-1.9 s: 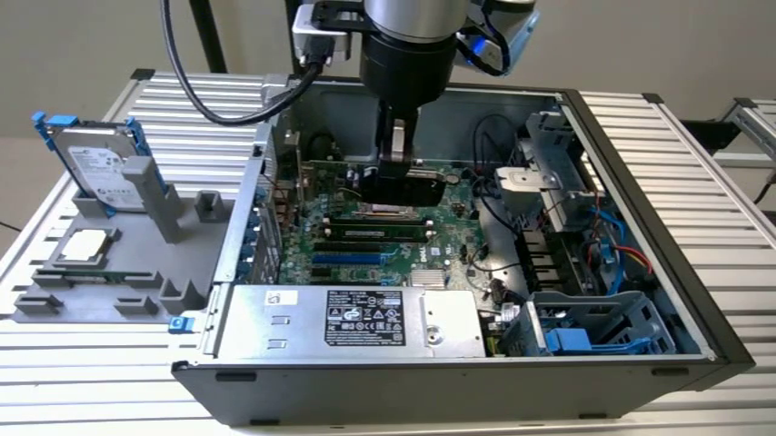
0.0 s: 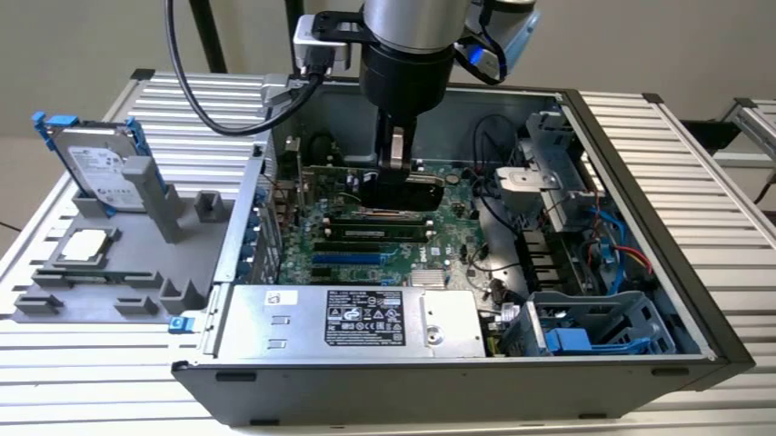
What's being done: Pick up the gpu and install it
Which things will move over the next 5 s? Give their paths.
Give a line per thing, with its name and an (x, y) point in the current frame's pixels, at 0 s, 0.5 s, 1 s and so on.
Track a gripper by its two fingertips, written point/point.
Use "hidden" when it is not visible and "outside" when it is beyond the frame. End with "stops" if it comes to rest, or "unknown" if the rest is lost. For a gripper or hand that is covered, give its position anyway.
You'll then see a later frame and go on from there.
graphics card: (371, 188) (371, 189) (371, 190) (371, 191) (371, 193) (370, 198) (370, 203) (369, 208) (369, 213) stops
gripper: (384, 182)/(384, 182) (384, 182)/(384, 182) (384, 182)/(384, 182) (383, 184)/(383, 184) (383, 188)/(383, 188) (383, 192)/(383, 192) (382, 197)/(382, 197) (382, 202)/(382, 202) (381, 207)/(381, 207) stops

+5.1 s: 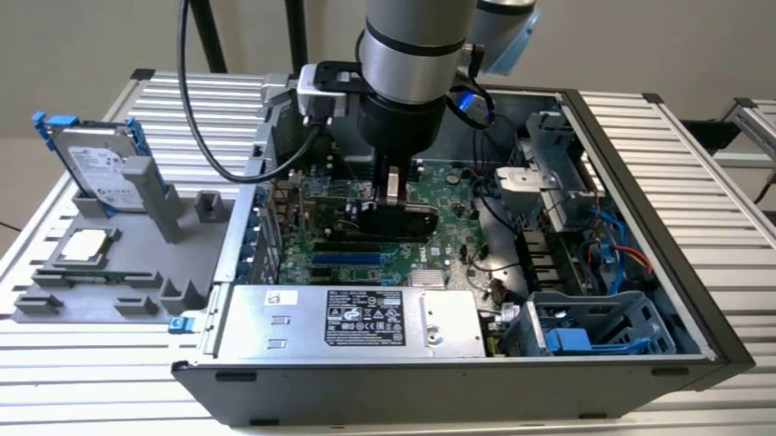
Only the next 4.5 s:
graphics card: (369, 217) (368, 220) (367, 223) (365, 226) (358, 227) (352, 228) (346, 229) (342, 231) (339, 233) (337, 234)
gripper: (381, 211)/(381, 211) (381, 211)/(381, 211) (381, 215)/(381, 215) (378, 220)/(378, 220) (369, 221)/(369, 221) (364, 222)/(364, 222) (359, 225)/(359, 225) (356, 227)/(356, 227) stops

